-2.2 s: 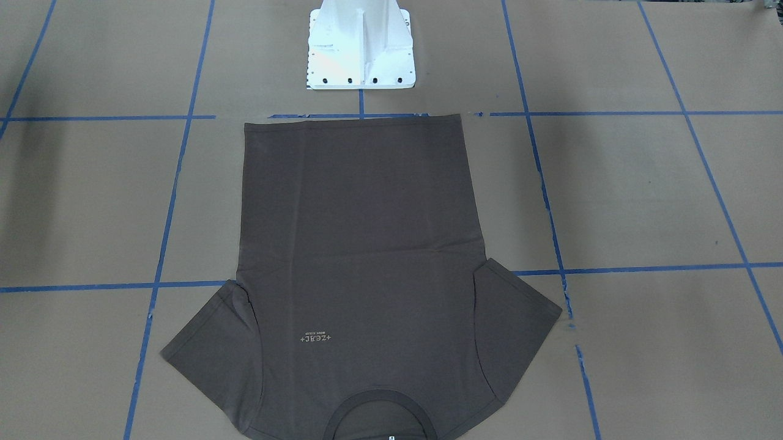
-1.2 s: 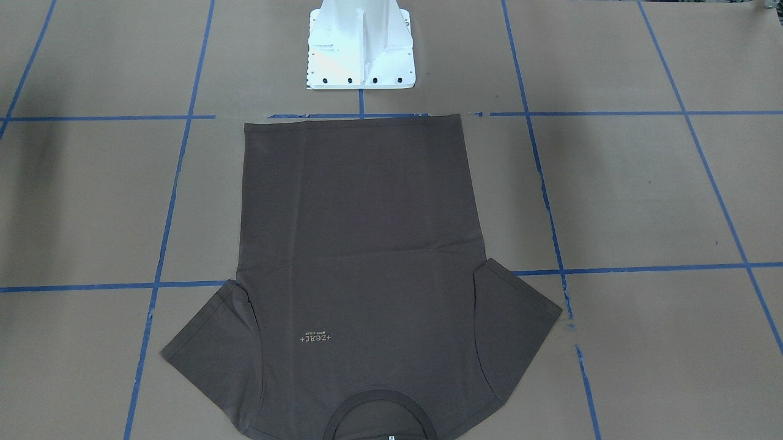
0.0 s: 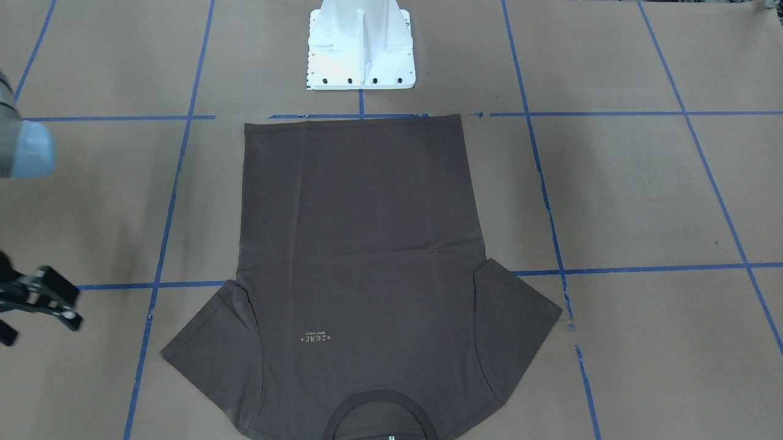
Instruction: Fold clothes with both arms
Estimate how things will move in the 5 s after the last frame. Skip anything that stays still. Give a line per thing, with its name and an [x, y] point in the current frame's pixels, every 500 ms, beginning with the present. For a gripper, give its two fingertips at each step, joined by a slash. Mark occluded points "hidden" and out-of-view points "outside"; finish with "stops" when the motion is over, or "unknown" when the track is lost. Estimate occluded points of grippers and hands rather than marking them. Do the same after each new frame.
robot's right gripper: [75, 325]/[14, 340] [164, 352]/[120, 357] [185, 349]/[150, 352] [189, 349]/[157, 351] [186, 352]/[155, 353] [185, 355]/[154, 356] [181, 357]/[164, 358] [184, 360]/[183, 360] [246, 351]/[245, 351] [287, 338]/[286, 338] [291, 341]/[290, 341]

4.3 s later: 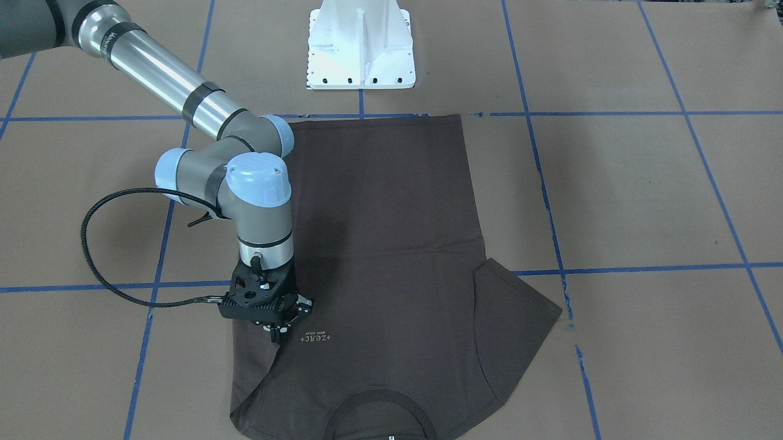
robot's left gripper: outside outside outside outside outside/[776, 215] [690, 267]/[649, 261] [584, 300]/[562, 301] [569, 312]/[550, 314] stops
robot's right gripper: [278, 340]/[277, 340] [290, 338]/[289, 338] [292, 344]/[290, 343] [304, 351]/[269, 348] [218, 337]/[155, 343] [51, 314]/outside [9, 310]/outside stops

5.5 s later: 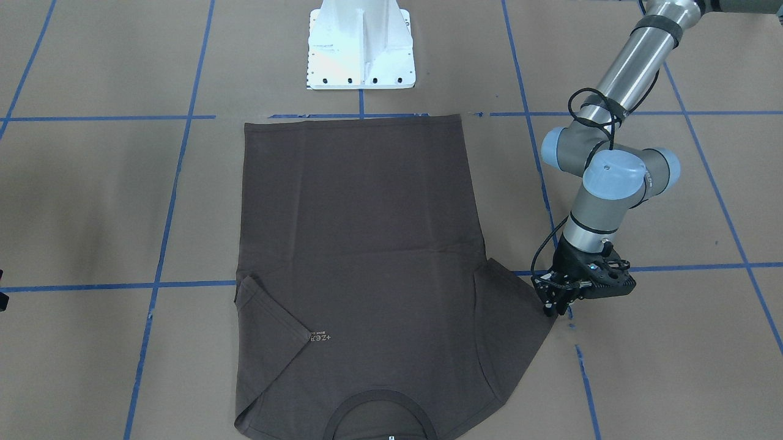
robot's left gripper: [560, 311]/[545, 313] [543, 314]/[543, 314] [499, 319]/[498, 319] [467, 311]/[467, 311] [462, 309]/[461, 309] [471, 307]/[453, 309] [492, 273]/[445, 271] [477, 194]/[435, 185] [459, 130]/[423, 125] [455, 116]/[432, 117] [459, 122]/[438, 123]
robot's right gripper: [5, 306]/outside [4, 306]/outside [4, 306]/outside [4, 307]/outside [4, 307]/outside [13, 306]/outside [124, 266]/[66, 274] [223, 174]/[177, 175] [260, 118]/[221, 118] [266, 108]/[228, 110] [267, 108]/[229, 110]

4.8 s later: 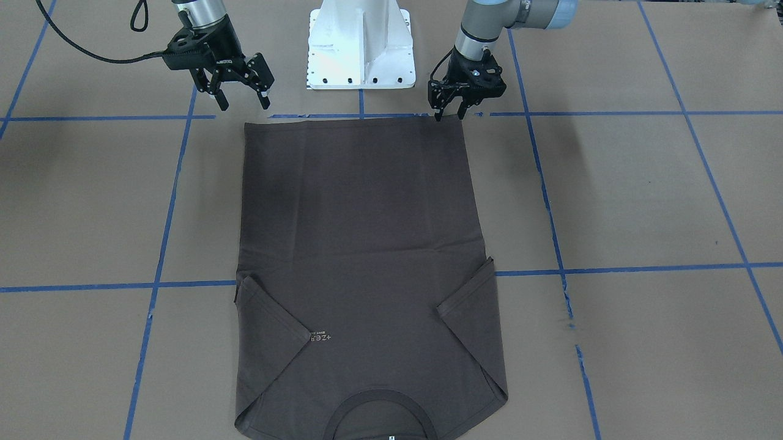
robot's right gripper: [267, 108]/[229, 110] [266, 109]/[228, 110] [266, 109]/[228, 110] [266, 109]/[228, 110] [266, 109]/[228, 110] [266, 109]/[228, 110] [266, 109]/[228, 110] [267, 109]/[229, 110] [265, 112]/[227, 113] [262, 130]/[230, 128] [268, 133]/[241, 131]

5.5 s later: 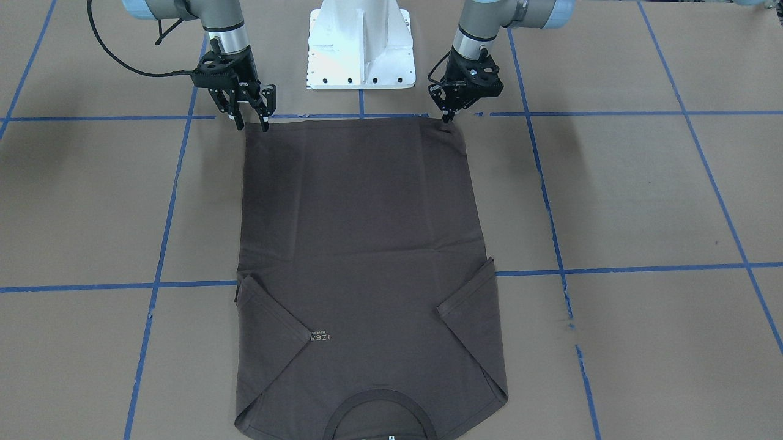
dark brown T-shirt: [367, 285] [367, 285] [367, 285] [367, 260] [366, 211] [367, 205] [369, 231] [370, 257] [371, 263] stops
robot's left gripper: [446, 123]/[445, 123] [446, 123]/[445, 123] [446, 123]/[445, 123] [445, 119]/[444, 119] [452, 46]/[451, 46] [458, 43]/[457, 42] [481, 131]/[480, 131] [498, 225]/[497, 225] [494, 279]/[492, 279] [494, 295]/[493, 295] [501, 295]/[494, 295]
robot's right gripper: [267, 131]/[244, 130] [267, 130]/[244, 129] [260, 130]/[252, 130] [258, 125]/[257, 125] [248, 64]/[247, 64] [239, 50]/[238, 50] [236, 133]/[235, 133] [237, 230]/[236, 230] [255, 296]/[253, 295] [251, 312]/[250, 312] [251, 315]/[240, 313]

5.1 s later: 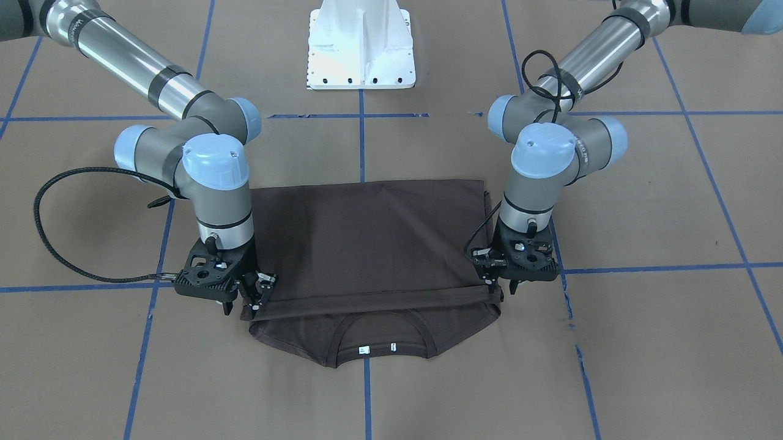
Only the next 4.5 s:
dark brown T-shirt: [372, 266] [372, 266] [372, 266] [372, 266] [372, 267] [374, 267] [394, 278] [438, 301] [470, 318] [471, 319]
robot's left gripper: [509, 292]/[492, 291] [537, 234]/[494, 228] [507, 192]/[472, 188] [490, 190]/[473, 189] [484, 187]/[470, 187] [476, 186]/[475, 186] [505, 208]/[504, 208] [599, 323]/[598, 323] [606, 389]/[605, 389] [636, 378]/[589, 372]
robot's right gripper: [251, 315]/[235, 313] [248, 306]/[198, 304] [246, 305]/[195, 304] [245, 305]/[195, 304] [245, 306]/[195, 304] [245, 306]/[194, 304] [244, 306]/[194, 304] [247, 305]/[197, 303] [263, 299]/[214, 297] [342, 300]/[298, 293]

